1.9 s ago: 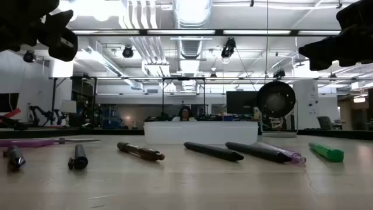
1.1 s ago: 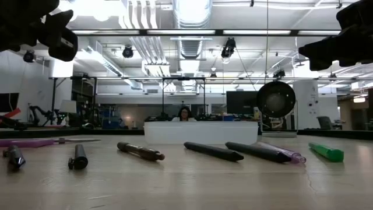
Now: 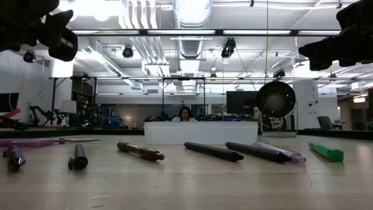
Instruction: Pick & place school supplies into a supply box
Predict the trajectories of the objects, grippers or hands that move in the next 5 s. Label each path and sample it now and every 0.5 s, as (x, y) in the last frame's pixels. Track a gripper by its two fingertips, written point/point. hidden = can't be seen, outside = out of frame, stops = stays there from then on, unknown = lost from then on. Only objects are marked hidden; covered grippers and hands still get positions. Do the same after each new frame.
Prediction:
robot's right gripper: (302, 50)/(299, 51) (302, 50)/(299, 51) (302, 50)/(299, 51) (302, 50)/(299, 51) (302, 48)/(299, 50) (301, 36)/(298, 38) (303, 17)/(299, 19) (305, 7)/(297, 12) (303, 14)/(291, 17) (303, 27)/(287, 30) (304, 58)/(286, 61)

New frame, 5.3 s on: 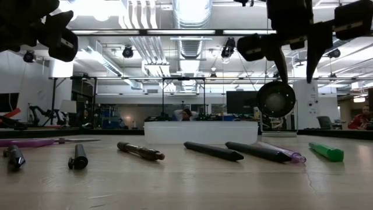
green pen: (326, 152) (326, 152) (326, 152) (326, 152) (326, 152) (326, 152) (325, 152) (320, 152) (315, 152) (312, 152) (311, 152)
robot's right gripper: (307, 82)/(289, 85) (315, 96)/(294, 97) (322, 116)/(301, 116) (327, 131)/(306, 129) (326, 138)/(307, 136) (325, 145)/(306, 142) (323, 146)/(305, 144) (329, 162)/(309, 161) (323, 161)/(312, 160) (320, 161)/(318, 160) (319, 148)/(318, 148)

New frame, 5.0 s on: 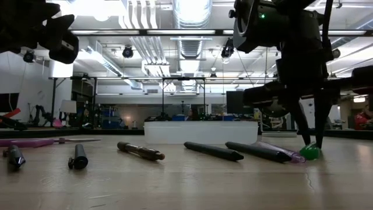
green pen: (311, 152) (330, 148) (293, 119) (225, 89) (200, 98) (197, 112) hidden hidden hidden hidden hidden
robot's right gripper: (319, 148)/(318, 148) (336, 145)/(335, 145) (315, 113)/(313, 113) (238, 90)/(238, 90) (221, 115)/(221, 115) (217, 123)/(216, 122) (213, 124)/(212, 123) (207, 118)/(205, 116) (197, 103)/(194, 104) (207, 76)/(200, 80) (243, 77)/(230, 81)

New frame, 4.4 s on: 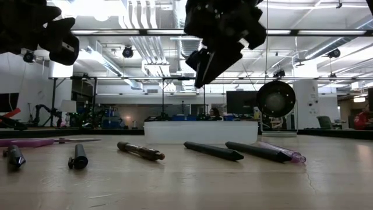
robot's right gripper: (205, 82)/(199, 85) (237, 77)/(225, 80) (251, 76)/(236, 79) (260, 83)/(242, 85) (273, 88)/(254, 89) (277, 104)/(258, 104) (272, 125)/(256, 124) (273, 128)/(258, 128) (277, 138)/(263, 137) (277, 151)/(262, 150) (276, 151)/(266, 151)

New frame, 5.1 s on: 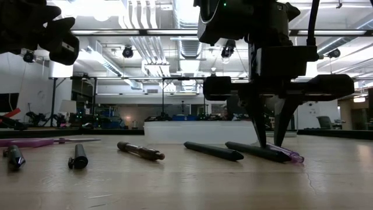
translucent purple pen: (280, 152) (287, 149) (295, 146) (287, 113) (273, 92) (251, 75) (229, 61) (203, 56) (179, 64) (174, 77) (175, 97)
robot's right gripper: (275, 152)/(267, 151) (275, 151)/(273, 151) (285, 142)/(283, 142) (285, 116)/(283, 116) (280, 99)/(278, 99) (269, 86)/(267, 87) (261, 82)/(259, 82) (222, 69)/(221, 70) (195, 73)/(194, 73) (191, 82)/(191, 82) (193, 104)/(193, 104)

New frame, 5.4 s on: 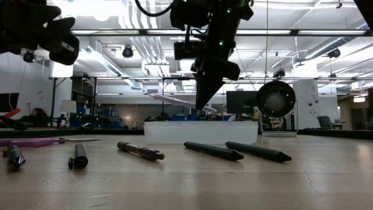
robot's right gripper: (199, 108)/(199, 107) (203, 111)/(203, 111) (205, 112)/(204, 111) (210, 111)/(209, 110) (208, 99)/(208, 98) (204, 97)/(204, 97) (204, 97)/(205, 97) (204, 94)/(205, 95) (204, 92)/(206, 94) (207, 89)/(209, 91) (221, 89)/(223, 92)

